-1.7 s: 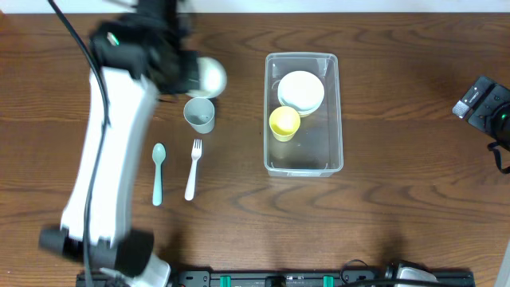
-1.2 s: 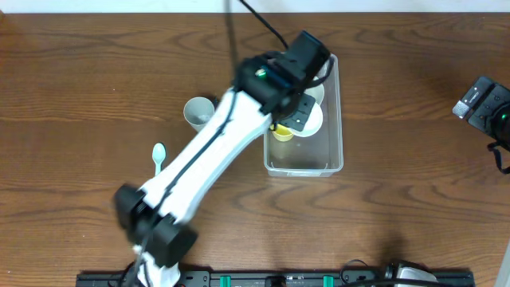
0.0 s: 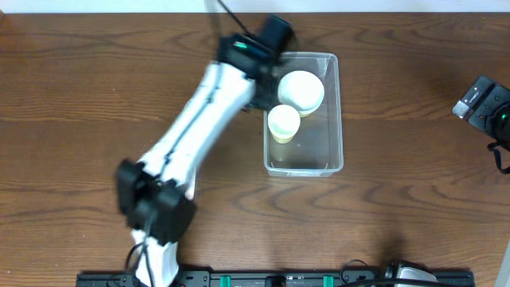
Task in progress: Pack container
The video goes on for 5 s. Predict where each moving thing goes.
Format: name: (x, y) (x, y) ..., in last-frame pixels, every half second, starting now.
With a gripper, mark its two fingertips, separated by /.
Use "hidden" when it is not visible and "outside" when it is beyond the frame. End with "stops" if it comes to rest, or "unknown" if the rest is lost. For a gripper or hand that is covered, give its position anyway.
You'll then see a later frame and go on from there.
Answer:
grey cup: hidden hidden (200, 115) (202, 109) (220, 104) (266, 117) (279, 119) (283, 119) (287, 119) stops
white plastic fork: (194, 169) (194, 169) (194, 169) (188, 175) (180, 183) stops
robot's left gripper: (231, 90)/(254, 95) (166, 95)/(192, 92) (178, 119)/(199, 117) (190, 125)/(192, 125) (207, 80)/(208, 80) (256, 112)/(257, 112) (263, 116)/(265, 117) (242, 117)/(262, 123) (176, 128)/(199, 127) (175, 176)/(193, 174) (179, 172)/(194, 169)

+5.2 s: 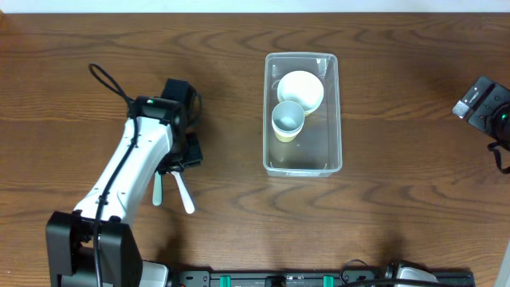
white plastic fork: (180, 183) (180, 183) (180, 183) (180, 185) (179, 187) (179, 187) (179, 187) (180, 190) (180, 191) (182, 191) (188, 190)
robot's left gripper: (173, 168)/(189, 163) (169, 190)/(185, 184) (173, 187)/(187, 183) (181, 173)/(186, 172) (176, 157)/(192, 153) (168, 185)/(188, 178) (175, 184)/(183, 181) (186, 163)/(189, 162) (182, 157)/(201, 154) (175, 191)/(193, 185) (186, 186)/(187, 185)

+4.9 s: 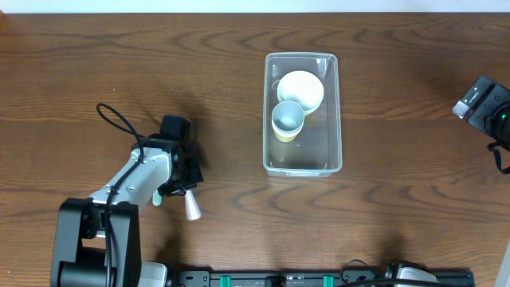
white plastic fork: (187, 191) (192, 186) (232, 171) (273, 155) (313, 140) stops
mint plastic spoon: (158, 174) (158, 174) (158, 174) (158, 174) (158, 174) (158, 174) (158, 174) (158, 174) (161, 175) (165, 178) (192, 137)
robot's left gripper: (185, 186)/(188, 185) (191, 177)/(193, 176) (281, 118)/(281, 119) (312, 130)/(313, 131) (302, 125)/(321, 136) (203, 109)/(230, 118) (149, 159)/(168, 155) (148, 169)/(169, 164) (152, 172)/(167, 167) (162, 171)/(164, 170) (179, 140)/(181, 140)

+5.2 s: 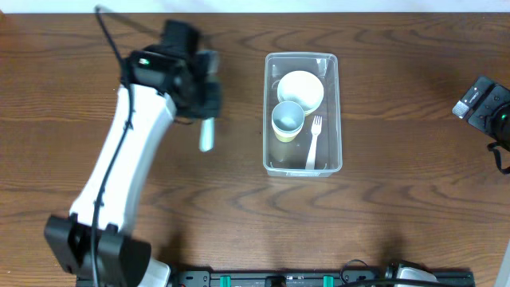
mint plastic spoon: (209, 110) (320, 134) (316, 139) (312, 143) stops
robot's left gripper: (218, 104)/(220, 104) (320, 126)/(321, 127) (325, 133)/(333, 140) (300, 103)/(321, 115) (164, 112)/(217, 119) (153, 125)/(207, 133) (139, 101)/(195, 104) (79, 139)/(141, 136) (110, 149)/(163, 149) (131, 174)/(177, 175) (143, 185)/(186, 187)

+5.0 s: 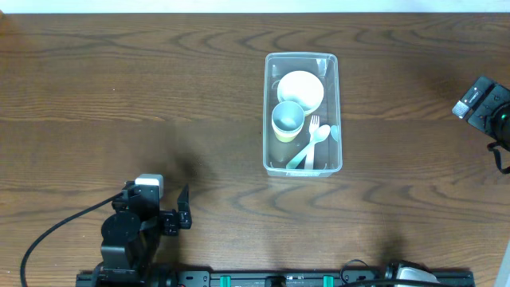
robot's right gripper: (471, 94)/outside (471, 94)/outside (471, 94)/outside (471, 94)/outside (471, 94)/outside (471, 94)/outside (456, 120)/(508, 147) (388, 170)/(436, 173) (373, 180)/(416, 182) stops

